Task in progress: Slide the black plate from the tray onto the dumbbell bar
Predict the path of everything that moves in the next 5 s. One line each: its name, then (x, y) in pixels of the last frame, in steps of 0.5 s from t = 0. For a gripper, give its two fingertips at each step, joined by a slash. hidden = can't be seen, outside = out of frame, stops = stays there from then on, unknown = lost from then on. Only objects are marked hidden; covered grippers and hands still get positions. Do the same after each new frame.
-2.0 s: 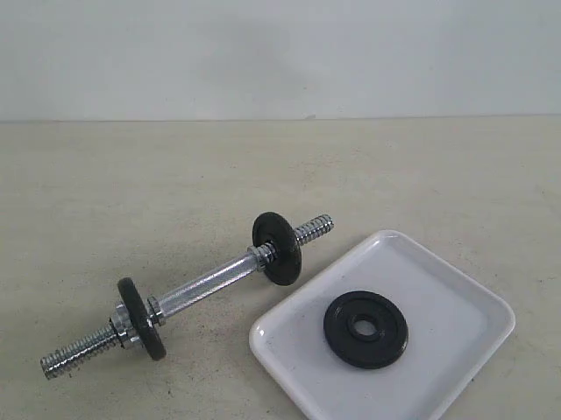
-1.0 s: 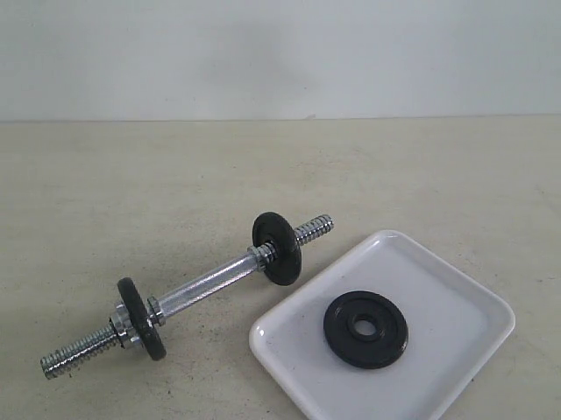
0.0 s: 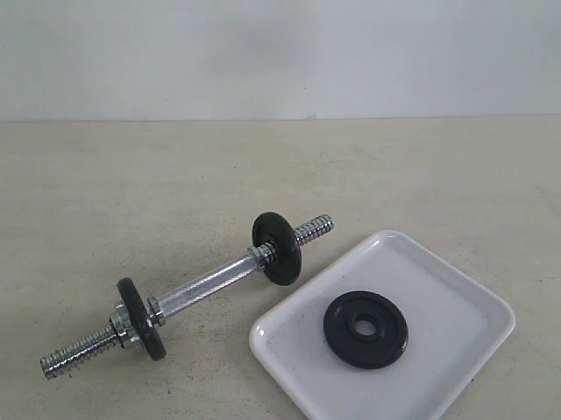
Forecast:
robot's left gripper: outside outside outside (17, 216)/(20, 218) (101, 217)/(103, 219) (187, 225)/(189, 227) (232, 237)/(247, 268) (237, 250)/(256, 290) (246, 251)/(263, 283) (241, 248)/(258, 280) (241, 267)/(258, 298)
robot's right gripper: outside outside outside outside (528, 188)/(528, 188) (525, 196)/(525, 196) (522, 201)/(522, 201) (518, 202)/(518, 202) stops

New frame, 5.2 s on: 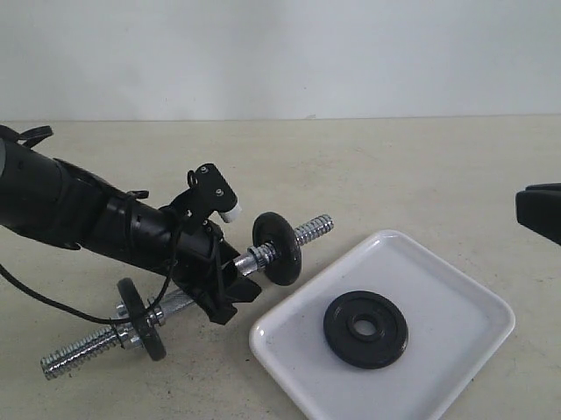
chrome dumbbell bar with plates: (201, 289) (201, 287) (202, 285) (201, 282) (196, 279) stops
robot's left gripper: (242, 266)/(259, 298) (246, 266)/(257, 284) (248, 265)/(257, 281) (249, 264)/(259, 279) (245, 260)/(255, 275) (240, 256)/(250, 271) stops
robot's right gripper: (516, 204)/(516, 204) (516, 204)/(516, 204) (454, 244)/(455, 244) (382, 306)/(461, 275) (306, 322)/(376, 283) (308, 342)/(377, 301) (314, 353)/(382, 311) (335, 346)/(394, 306) (326, 346)/(393, 302) (331, 344)/(390, 307) (334, 347)/(393, 308)

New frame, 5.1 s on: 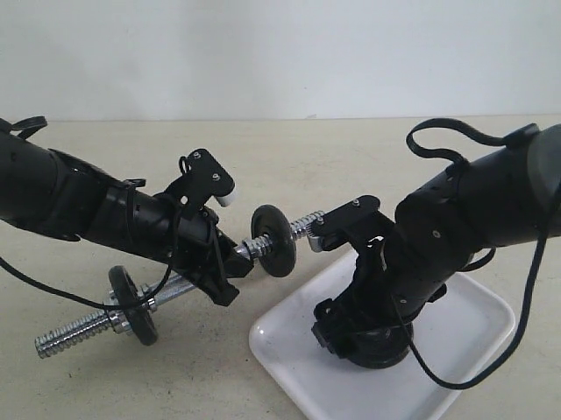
black weight plate: (372, 330) (373, 330) (373, 330) (374, 309) (375, 289) (379, 259) (370, 212) (356, 199) (350, 205) (346, 202) (341, 200)
chrome dumbbell bar with plates: (195, 278) (195, 278) (195, 278) (191, 277) (187, 275) (181, 276) (185, 275) (184, 281) (181, 285) stops
robot's left gripper: (239, 256)/(249, 270) (239, 256)/(249, 270) (239, 256)/(249, 270) (238, 255)/(248, 270) (230, 252)/(240, 267) (225, 252)/(235, 268) (227, 256)/(236, 273) stops
robot's right gripper: (333, 346)/(393, 308) (338, 360)/(406, 314) (340, 359)/(406, 317) (332, 344)/(392, 309) (325, 318)/(388, 293) (322, 271)/(387, 257) (332, 196)/(386, 203) (325, 196)/(368, 204) (327, 199)/(358, 215) (320, 199)/(343, 219) (319, 189)/(343, 212)

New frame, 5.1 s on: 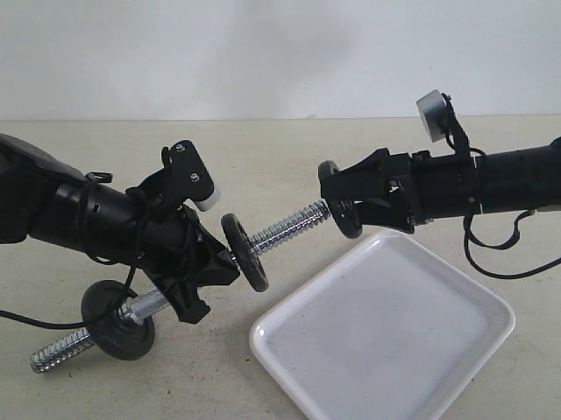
black weight plate: (340, 199) (336, 202) (332, 201) (331, 194) (330, 197) (329, 201) (325, 206) (321, 208) stops
robot's right gripper: (319, 190)/(343, 214) (313, 197)/(337, 220) (311, 194)/(336, 218) (309, 180)/(333, 203) (310, 188)/(334, 210) (308, 192)/(332, 215) (301, 197)/(326, 220) (299, 197)/(325, 221) (299, 195)/(325, 222) (297, 200)/(324, 227) (301, 190)/(324, 223)

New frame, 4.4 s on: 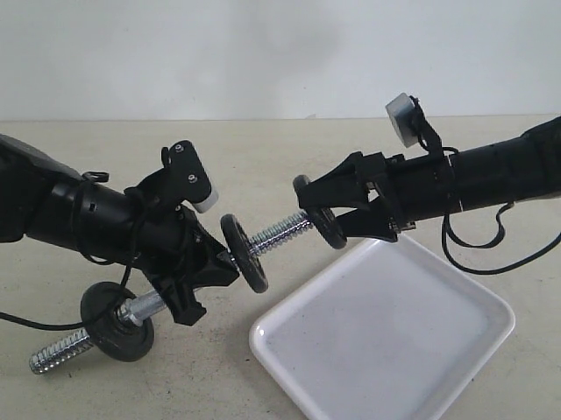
black weight plate: (320, 212) (322, 208) (302, 213) (283, 218) (270, 225) (260, 232) (255, 238) (249, 244) (248, 247) (252, 249) (255, 253)
chrome dumbbell bar with plates: (179, 287) (181, 285) (181, 282) (181, 280) (181, 280) (178, 280) (173, 282) (168, 283) (165, 284) (168, 288) (171, 291)
robot's left gripper: (232, 255)/(239, 274) (233, 249)/(240, 269) (233, 247)/(240, 267) (233, 244)/(241, 264) (234, 243)/(242, 263) (233, 244)/(240, 264) (230, 257)/(237, 277) (214, 258)/(223, 276) (215, 235)/(235, 267) (187, 192)/(224, 234) (122, 132)/(157, 155)
robot's right gripper: (297, 200)/(324, 226) (301, 194)/(325, 225) (288, 196)/(312, 226) (258, 204)/(287, 230) (238, 217)/(271, 239) (234, 202)/(275, 237) (296, 193)/(332, 228) (334, 186)/(337, 190) (338, 151)/(338, 151) (391, 102)/(391, 102) (535, 71)/(535, 71)

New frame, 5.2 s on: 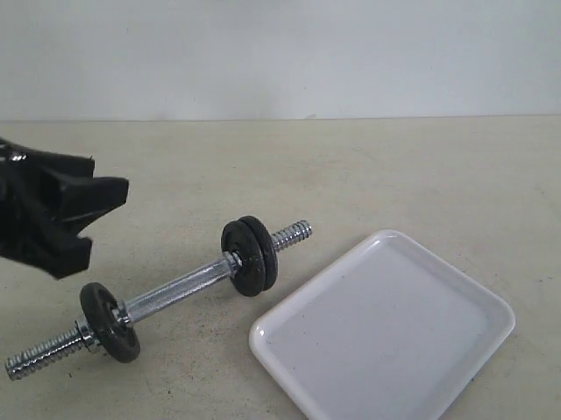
robot's left gripper: (86, 169)/(119, 189) (41, 285)/(71, 300) (12, 332)/(44, 342) outside/(11, 337) outside/(11, 336) outside outside outside outside outside outside

